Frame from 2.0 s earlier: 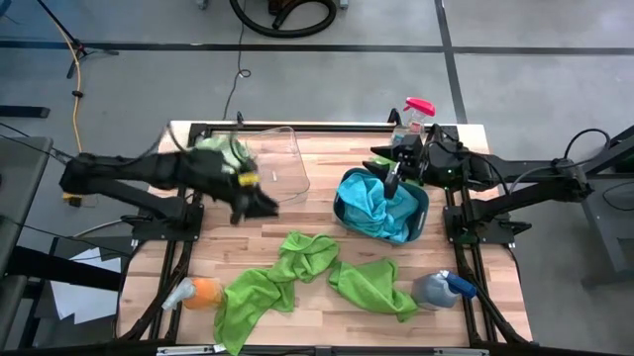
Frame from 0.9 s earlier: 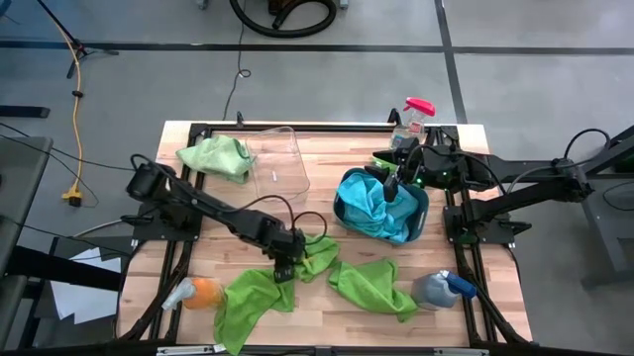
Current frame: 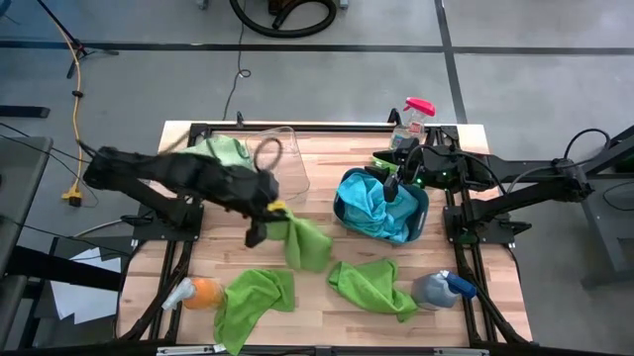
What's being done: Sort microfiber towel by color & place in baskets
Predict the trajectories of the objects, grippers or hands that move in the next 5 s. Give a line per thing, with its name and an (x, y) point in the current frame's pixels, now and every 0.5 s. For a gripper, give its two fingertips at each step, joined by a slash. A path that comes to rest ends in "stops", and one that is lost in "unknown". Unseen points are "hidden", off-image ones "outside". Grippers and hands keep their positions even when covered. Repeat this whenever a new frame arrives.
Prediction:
green microfiber towel: (300, 239) (297, 214) (293, 189) (285, 143) (272, 136) (270, 150) (277, 166) (281, 176) stops
robot's left gripper: (287, 218)/(287, 218) (283, 164)/(283, 164) (276, 150)/(276, 150) (266, 109)/(266, 109) (255, 106)/(255, 106) (265, 133)/(265, 133) (274, 164)/(274, 164) (283, 164)/(283, 164) (281, 168)/(282, 174) (283, 149)/(286, 161) (267, 133)/(273, 145)
robot's right gripper: (365, 167)/(372, 155) (365, 167)/(372, 155) (365, 167)/(373, 156) (367, 171)/(375, 161) (367, 177)/(375, 166) stops

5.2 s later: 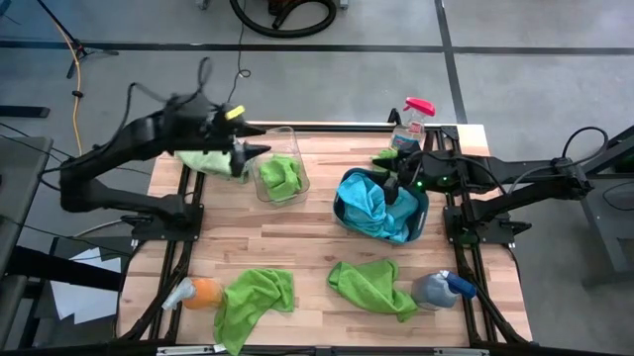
green microfiber towel: (372, 288) (372, 288) (372, 288) (372, 288) (372, 288) (372, 289) (369, 280) (339, 246) (301, 206) (300, 205) (299, 215)
robot's left gripper: (265, 134)/(269, 148) (273, 167)/(273, 181) (273, 164)/(273, 177) (273, 164)/(273, 177) (273, 164)/(273, 177) (273, 164)/(273, 177) (271, 161)/(271, 174) (269, 156)/(268, 169) (280, 162)/(278, 178) (303, 180)/(303, 196) (303, 194)/(301, 209)
robot's right gripper: (364, 172)/(372, 163) (362, 168)/(369, 157) (341, 212)/(341, 203) (353, 294)/(359, 286) (365, 294)/(374, 283) (368, 290)/(376, 279) (368, 276)/(369, 275) (331, 242)/(331, 242) (310, 204)/(310, 204) (307, 197)/(307, 197) (302, 198)/(302, 198)

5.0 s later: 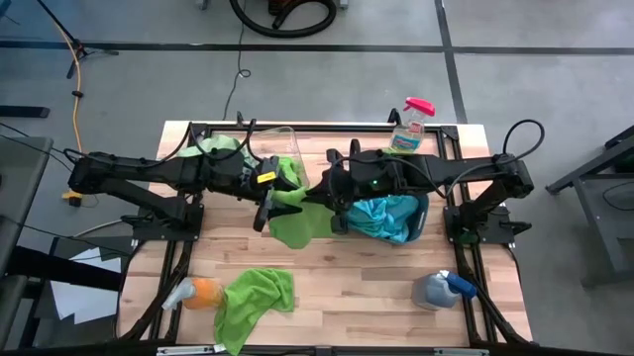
green microfiber towel: (299, 215) (298, 211) (278, 176) (259, 141) (272, 160) (276, 173) stops
robot's left gripper: (303, 194)/(301, 209) (300, 194)/(300, 195) (257, 152)/(257, 152) (257, 124)/(257, 124) (276, 147)/(276, 147) (277, 168)/(278, 168) (274, 174)/(275, 177) (276, 169)/(281, 177) (278, 148)/(284, 159) (238, 122)/(249, 132) (210, 152)/(221, 160)
robot's right gripper: (302, 198)/(302, 198) (303, 200)/(303, 195) (341, 178)/(346, 162) (355, 167)/(362, 152) stops

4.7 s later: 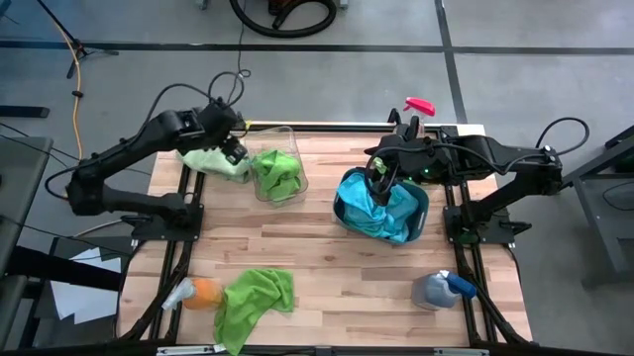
pale green microfiber towel: (217, 158) (217, 158) (217, 158) (216, 159) (216, 161) (216, 158) (214, 138) (217, 99) (246, 92) (273, 112) (270, 137)
robot's left gripper: (222, 131)/(234, 140) (208, 153)/(220, 160) (214, 152)/(225, 158) (216, 158)/(227, 163) (216, 167)/(223, 171) (219, 166)/(219, 166) (205, 122)/(205, 122) (189, 70)/(189, 70) (229, 55)/(229, 55) (262, 89)/(262, 89) (238, 111)/(238, 111)

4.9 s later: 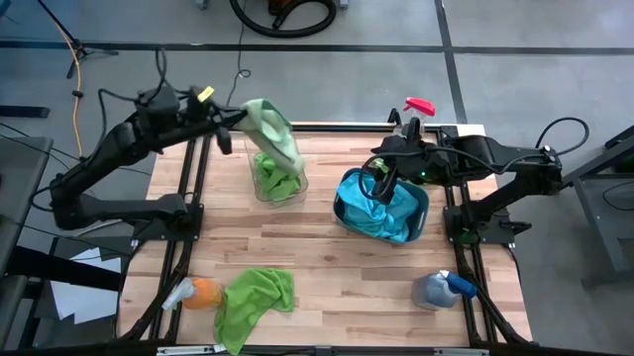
green microfiber towel: (279, 183) (279, 183) (279, 183) (279, 183) (285, 184) (290, 185) stops
green microfiber towel: (277, 174) (278, 176) (278, 177) (280, 178) (286, 180) (292, 181) stops
pale green microfiber towel: (270, 134) (267, 148) (275, 161) (273, 165) (276, 167) (282, 170) stops
clear plastic basket: (276, 164) (276, 164) (276, 164) (276, 164) (281, 166) (285, 168) stops
robot's left gripper: (246, 111)/(246, 111) (249, 128)/(249, 128) (291, 162)/(291, 162) (274, 149)/(274, 149) (264, 167)/(264, 167) (276, 169)/(276, 169) (272, 173)/(272, 173) (271, 162)/(275, 169) (270, 147)/(278, 158) (272, 139)/(279, 148) (274, 143)/(276, 156)

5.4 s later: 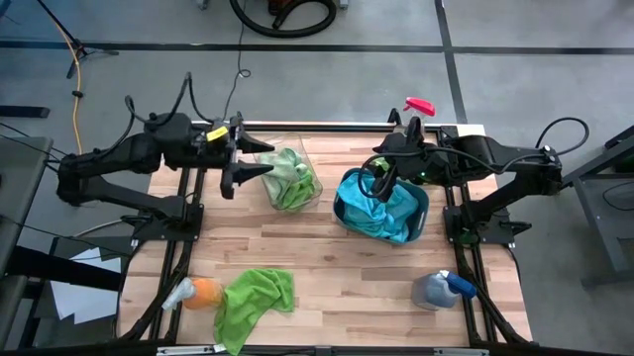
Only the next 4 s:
robot's left gripper: (273, 149)/(273, 165) (265, 152)/(264, 167) (252, 146)/(251, 160) (252, 144)/(250, 158) (260, 160)/(258, 173) (261, 160)/(260, 171) (288, 218)/(287, 231) (262, 260)/(257, 274) (258, 269)/(253, 283)
robot's right gripper: (364, 165)/(373, 151) (364, 165)/(373, 152) (367, 169)/(375, 155) (388, 185)/(395, 173) (377, 183)/(380, 172) stops

